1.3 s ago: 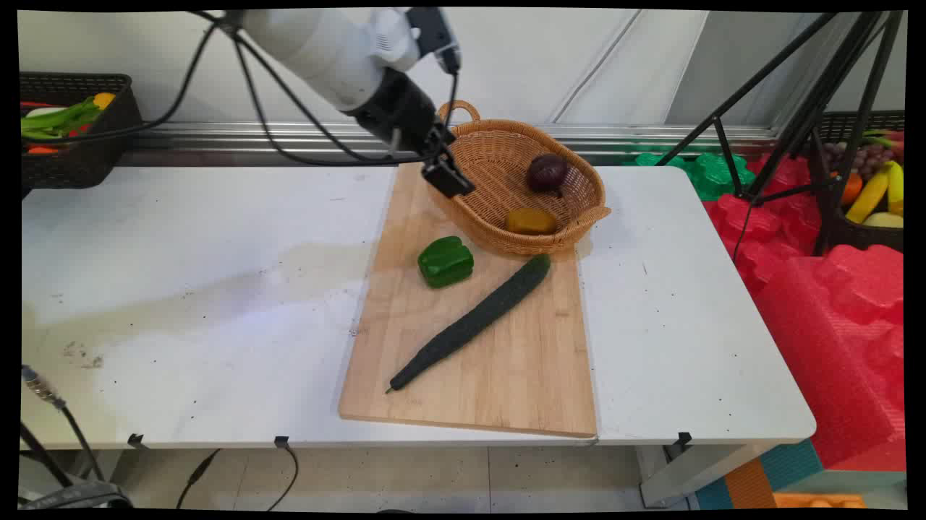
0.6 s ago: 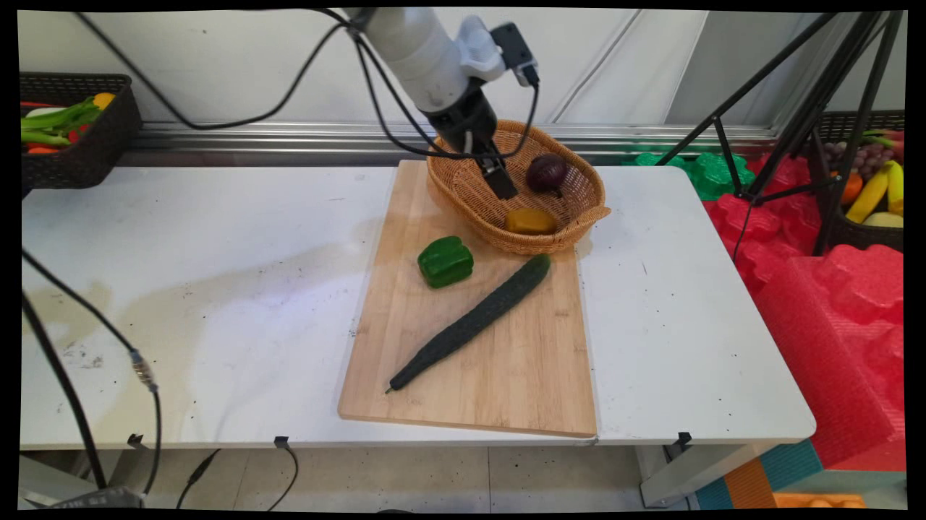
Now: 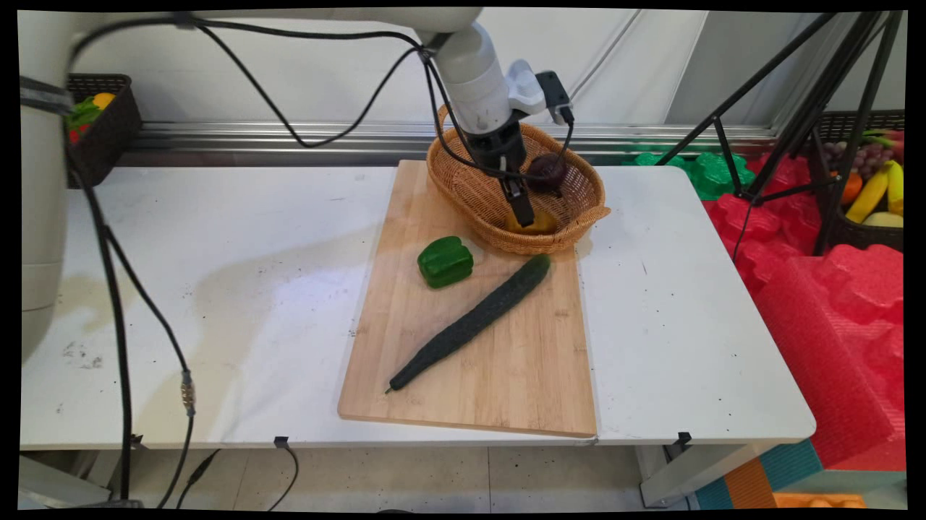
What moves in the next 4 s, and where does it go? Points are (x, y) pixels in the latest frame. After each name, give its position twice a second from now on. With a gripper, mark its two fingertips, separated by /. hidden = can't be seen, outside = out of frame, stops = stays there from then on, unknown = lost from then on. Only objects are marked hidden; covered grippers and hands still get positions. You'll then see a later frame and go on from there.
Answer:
yellow potato: (531, 222) (531, 222) (530, 217) (529, 199) (527, 177) (519, 184) (513, 231) (513, 271) (516, 301)
black robot gripper: (525, 225)/(527, 212) (527, 233)/(525, 213) (530, 234)/(526, 209) (531, 218)/(528, 193) (533, 197)/(532, 175) (525, 208)/(527, 185) (517, 259)/(522, 234) (515, 301)/(520, 273) (514, 332)/(517, 300)

